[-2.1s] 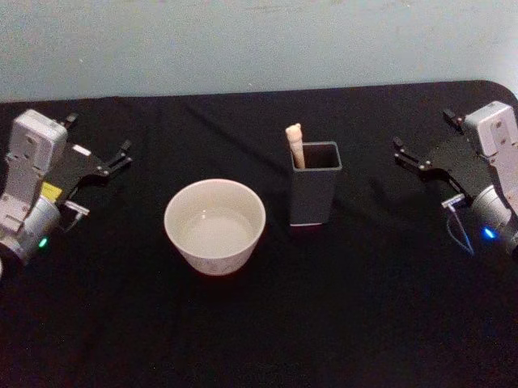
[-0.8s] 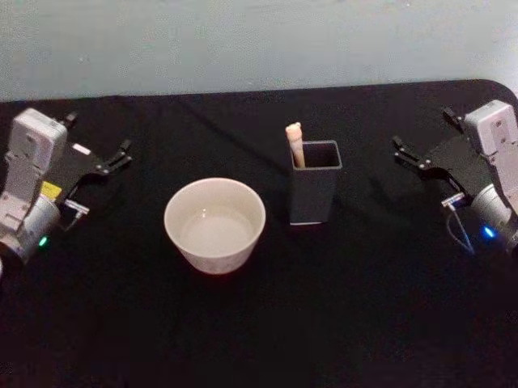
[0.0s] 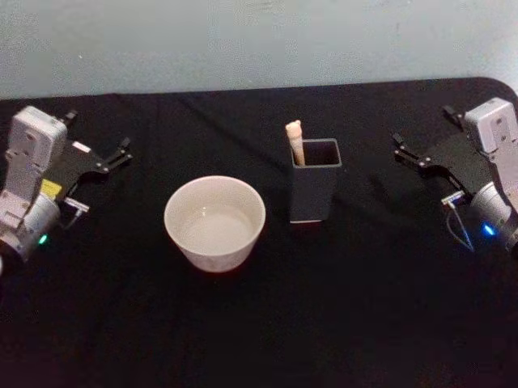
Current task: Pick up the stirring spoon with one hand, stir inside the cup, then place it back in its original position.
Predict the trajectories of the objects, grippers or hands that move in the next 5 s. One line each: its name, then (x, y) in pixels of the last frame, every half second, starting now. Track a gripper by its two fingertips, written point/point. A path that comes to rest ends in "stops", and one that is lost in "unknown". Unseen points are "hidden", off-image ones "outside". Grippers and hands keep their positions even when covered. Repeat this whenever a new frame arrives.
robot's right gripper: (398, 136)/(446, 110) (394, 135)/(442, 108) (365, 117)/(412, 89) (326, 138)/(365, 107) (297, 150)/(333, 117) (279, 148)/(314, 117) (272, 147)/(308, 117) (272, 150)/(307, 119) (273, 147)/(304, 121) (282, 140)/(296, 127) (286, 137)/(294, 130)

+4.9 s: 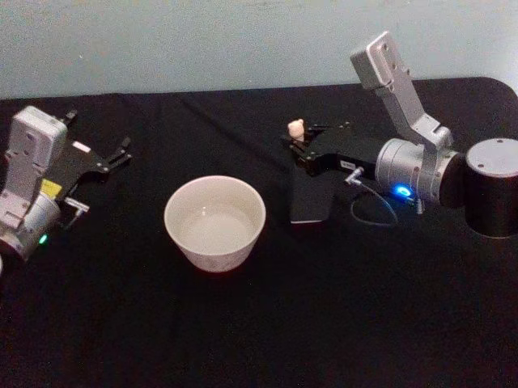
metal spoon with cream handle: (302, 162) (302, 158) (307, 132) (310, 101) (295, 78) (251, 113) (227, 158) (217, 184) (218, 189) (227, 188) (234, 197)
robot's right gripper: (286, 137)/(294, 130) (286, 132)/(294, 125) (296, 97)/(304, 91) (307, 57)/(316, 51) (291, 28)/(301, 22) (238, 80)/(247, 71) (217, 124)/(226, 115) (206, 154)/(214, 145) (207, 156)/(215, 148) (217, 157)/(225, 148) (228, 167)/(236, 158)

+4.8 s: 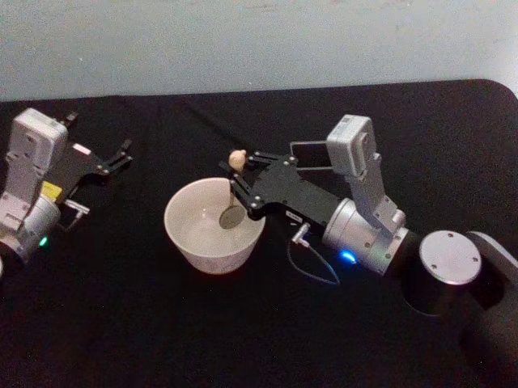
metal spoon with cream handle: (234, 191) (234, 206) (216, 212) (211, 194) (224, 185) (236, 188) (234, 204) (223, 215) (208, 205) (222, 188) (235, 188)
robot's right gripper: (224, 161)/(232, 152) (224, 179)/(231, 170) (204, 189)/(211, 179) (199, 164)/(207, 156) (214, 157)/(222, 149) (230, 160)/(238, 152) (230, 176)/(238, 167) (213, 186)/(221, 176) (198, 175)/(206, 166) (212, 158)/(220, 149) (229, 162)/(236, 154)

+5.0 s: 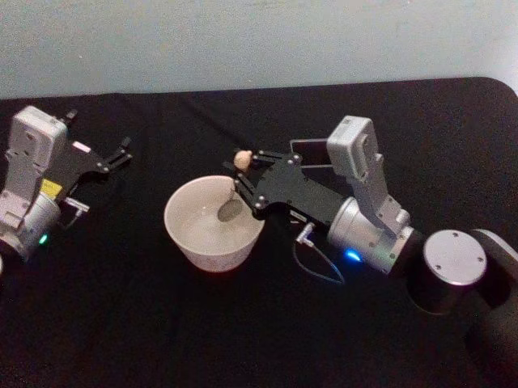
metal spoon with cream handle: (235, 188) (231, 204) (226, 214) (217, 201) (215, 187) (224, 185) (231, 154) (274, 123) (317, 93) (329, 108) (323, 137)
robot's right gripper: (229, 162)/(236, 154) (235, 181)/(243, 171) (215, 195)/(222, 185) (198, 182)/(206, 172) (207, 160)/(215, 152) (216, 157)/(224, 148) (228, 120)/(237, 111) (280, 57)/(290, 49) (319, 59)/(328, 51) (331, 79)/(341, 71) (323, 113)/(332, 105)

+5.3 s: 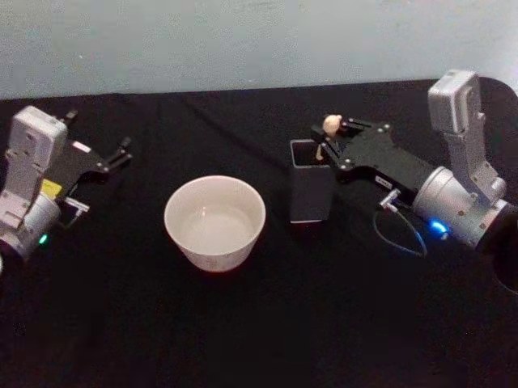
metal spoon with cream handle: (319, 154) (312, 164) (310, 168) (303, 165) stops
robot's right gripper: (317, 127)/(326, 120) (310, 139)/(318, 132) (308, 144)/(316, 137) (303, 147)/(320, 133) (294, 153)/(328, 125) (295, 123)/(336, 93) (347, 87)/(395, 71) (335, 137)/(379, 118) stops

